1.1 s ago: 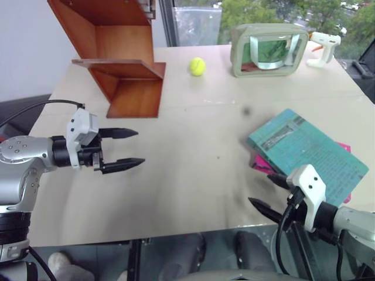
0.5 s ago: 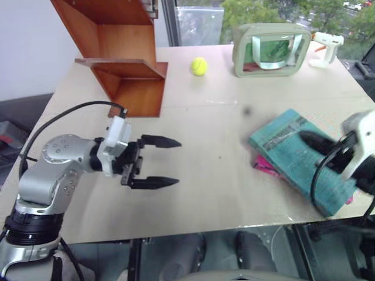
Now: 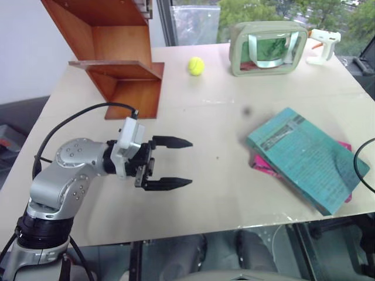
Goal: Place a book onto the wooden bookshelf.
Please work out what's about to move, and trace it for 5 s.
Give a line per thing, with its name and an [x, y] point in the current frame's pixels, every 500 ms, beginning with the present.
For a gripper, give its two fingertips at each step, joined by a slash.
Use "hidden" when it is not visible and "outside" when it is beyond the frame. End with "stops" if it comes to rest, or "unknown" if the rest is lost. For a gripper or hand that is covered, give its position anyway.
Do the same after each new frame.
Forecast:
teal book: [308, 157] [279, 152] [247, 142] [238, 140] [233, 144] [234, 146] [236, 146] [229, 139] [215, 128] [210, 98] [205, 21]
pink book: [304, 164] [283, 159] [255, 146] [246, 142] [248, 144] [253, 145] stops
left gripper: [193, 145]/[193, 181] [191, 146]/[192, 183] [183, 145]/[187, 178] [176, 148]/[187, 160] [189, 155]/[193, 155] [200, 153]/[204, 151] [214, 154]/[219, 149] [214, 150]/[218, 145] [205, 143]/[208, 138] [203, 116]/[205, 108] [204, 36]/[205, 17]
right gripper: outside [327, 173]/[328, 170] [299, 156]/[300, 154] [290, 116]/[291, 114] [259, 129]/[261, 126] [267, 140]/[271, 131] [276, 174]/[293, 144] [276, 177]/[296, 142] [273, 165]/[295, 131] [273, 147]/[297, 112] [282, 108]/[311, 71]

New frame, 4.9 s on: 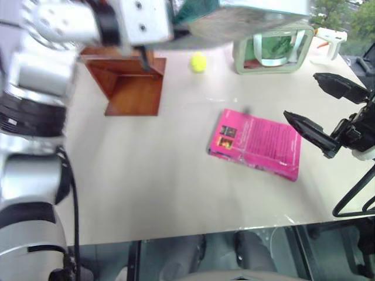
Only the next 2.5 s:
teal book: [230, 15] [105, 47] [102, 49] [100, 52] [101, 53] [115, 50]
pink book: [255, 144] [248, 140] [247, 140] [245, 140] [244, 139] [251, 140]
left gripper: [226, 32]/[226, 12] [119, 53]/[120, 39] [116, 54]/[117, 39] [110, 55]/[111, 39] [132, 39]/[149, 82] [182, 122]/[200, 139]
right gripper: [284, 112]/[313, 75] [274, 94]/[304, 56] [257, 83]/[285, 37] [242, 84]/[265, 35] [240, 81]/[261, 38] [277, 149]/[299, 128]

